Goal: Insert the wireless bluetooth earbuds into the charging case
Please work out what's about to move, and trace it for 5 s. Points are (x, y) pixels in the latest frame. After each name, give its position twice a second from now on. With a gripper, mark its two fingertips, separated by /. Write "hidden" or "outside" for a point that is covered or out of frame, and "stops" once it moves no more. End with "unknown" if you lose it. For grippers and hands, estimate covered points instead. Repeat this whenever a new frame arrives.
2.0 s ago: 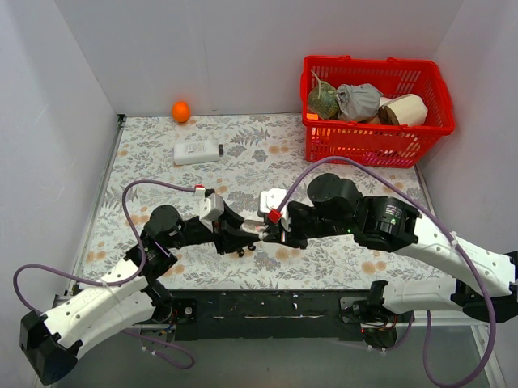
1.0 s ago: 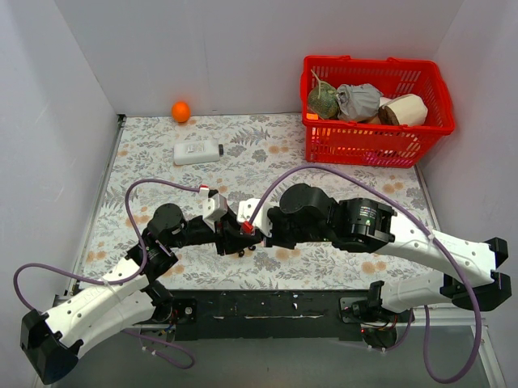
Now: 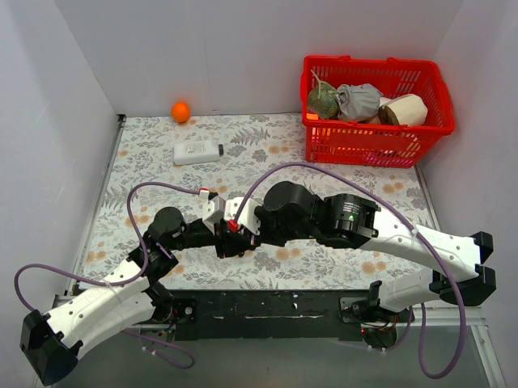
white charging case: hidden hidden hidden (245, 230) (235, 224) stops
robot's left gripper: (260, 235)/(261, 243) (260, 235)/(261, 243) (260, 235)/(261, 243) (254, 229)/(257, 234) (239, 225)/(242, 231) stops
robot's right gripper: (252, 234)/(253, 227) (250, 233)/(251, 226) (250, 227)/(250, 227) (277, 185)/(277, 185) (269, 220)/(269, 220) (261, 224)/(261, 224) (261, 221)/(265, 217) (261, 210)/(270, 204) (270, 214)/(270, 214) (275, 225)/(275, 225) (275, 222)/(275, 222)

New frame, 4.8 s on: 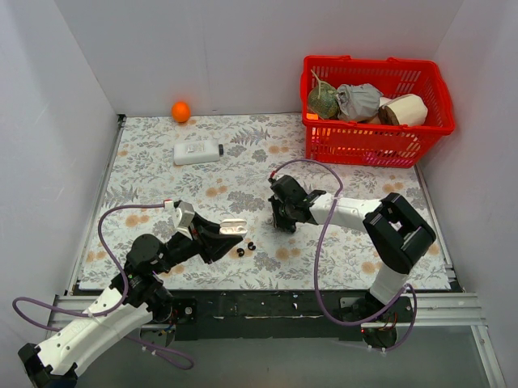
robot's right gripper: (276, 224)/(276, 224) (273, 218)/(273, 218) (272, 214)/(273, 214) (270, 216)/(277, 213) (267, 218)/(274, 215) (265, 217)/(272, 215) (264, 216)/(273, 212) (270, 214)/(270, 214) (268, 217)/(268, 217) (262, 213)/(262, 213) (265, 211)/(274, 207)

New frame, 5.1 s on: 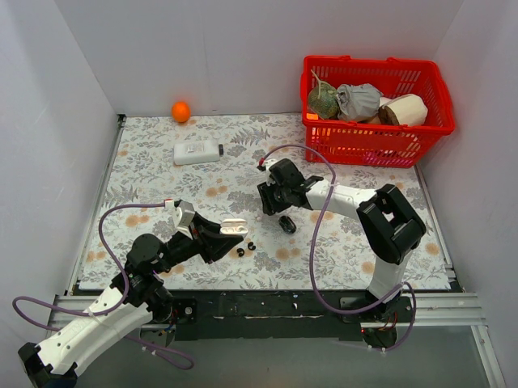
white earbud: (263, 216) hidden hidden hidden hidden (253, 220) (253, 220) hidden hidden hidden hidden
robot's right gripper: (264, 211)/(273, 206) (258, 215)/(268, 210) (259, 216)/(269, 211) (260, 216)/(269, 211) (256, 219)/(265, 214) (258, 217)/(258, 217) (265, 203)/(265, 203) (253, 223)/(259, 218) (248, 222)/(255, 216) (246, 222)/(252, 216) (242, 223)/(248, 217)

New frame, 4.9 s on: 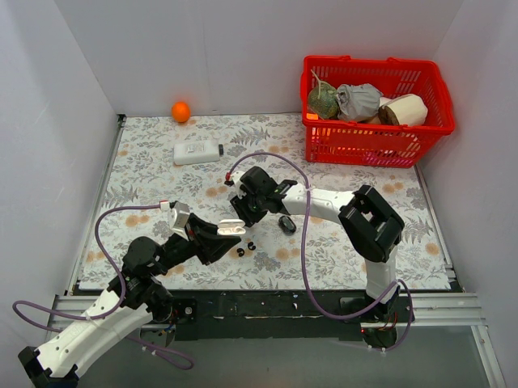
white charging case: (231, 227) (231, 227) (231, 227) (231, 227) (231, 227) (231, 226) (250, 226) (260, 231) (262, 232) (262, 231) (261, 228)
white earbud: hidden hidden hidden hidden hidden hidden (265, 209) (263, 226) (259, 231) (256, 228) (254, 226)
robot's left gripper: (237, 230)/(240, 236) (237, 230)/(240, 236) (237, 231)/(240, 236) (237, 231)/(240, 236) (237, 231)/(240, 236) (237, 229)/(240, 235) (260, 228)/(262, 236) (269, 235)/(269, 243) stops
robot's right gripper: (242, 223)/(248, 217) (244, 222)/(251, 216) (249, 219)/(252, 216) (250, 217)/(254, 214) (255, 214)/(255, 214) (266, 195)/(266, 195) (266, 214)/(266, 214) (266, 226)/(266, 226) (260, 229)/(260, 229) (256, 226)/(256, 226) (256, 227)/(258, 221)

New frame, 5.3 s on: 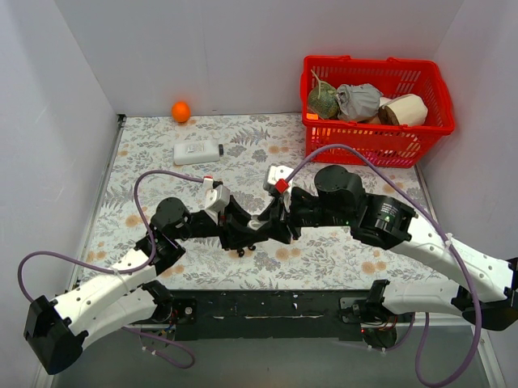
white charging case: (258, 224) (259, 225) (259, 225) (258, 219) hidden hidden (249, 182) (248, 181) (248, 181) hidden (248, 181)
robot's left gripper: (268, 229)/(268, 237) (266, 232)/(266, 240) (265, 227)/(265, 235) (265, 223)/(266, 231) (254, 201)/(259, 202) (250, 189)/(255, 188) (251, 184)/(259, 181) (233, 184)/(252, 178) (206, 186)/(230, 177) (258, 215)/(281, 218) (274, 220)/(297, 234)
robot's right gripper: (255, 230)/(258, 217) (275, 189)/(275, 189) (264, 206)/(264, 206) (259, 213)/(259, 213) (289, 199)/(294, 195) (283, 216)/(291, 210) (284, 217)/(292, 211) (289, 216)/(298, 210) (292, 220)/(308, 213) (304, 215)/(321, 210) (311, 223)/(327, 216)

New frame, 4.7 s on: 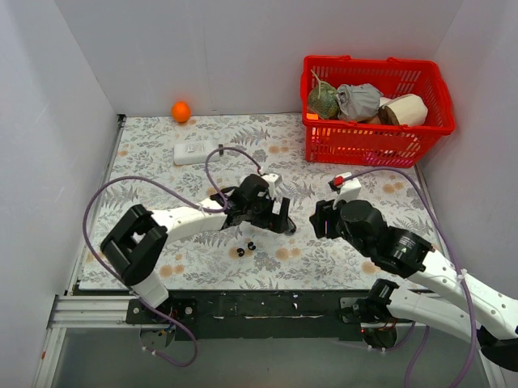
black charging case: (287, 225) hidden hidden hidden hidden hidden (251, 222) stops
robot's left gripper: (264, 220)/(288, 228) (275, 216)/(297, 231) (274, 216)/(293, 234) (276, 217)/(294, 237) (280, 220)/(291, 235) (267, 221)/(281, 235) (248, 211)/(263, 227) (246, 216)/(260, 235) stops
robot's right gripper: (311, 217)/(327, 212) (311, 224)/(328, 218) (312, 224)/(328, 217) (312, 224)/(328, 217) (312, 224)/(328, 217) (309, 212)/(325, 205) (268, 211)/(285, 199) (249, 212)/(265, 196) (248, 215)/(264, 200) (246, 219)/(261, 205) (250, 216)/(266, 202)

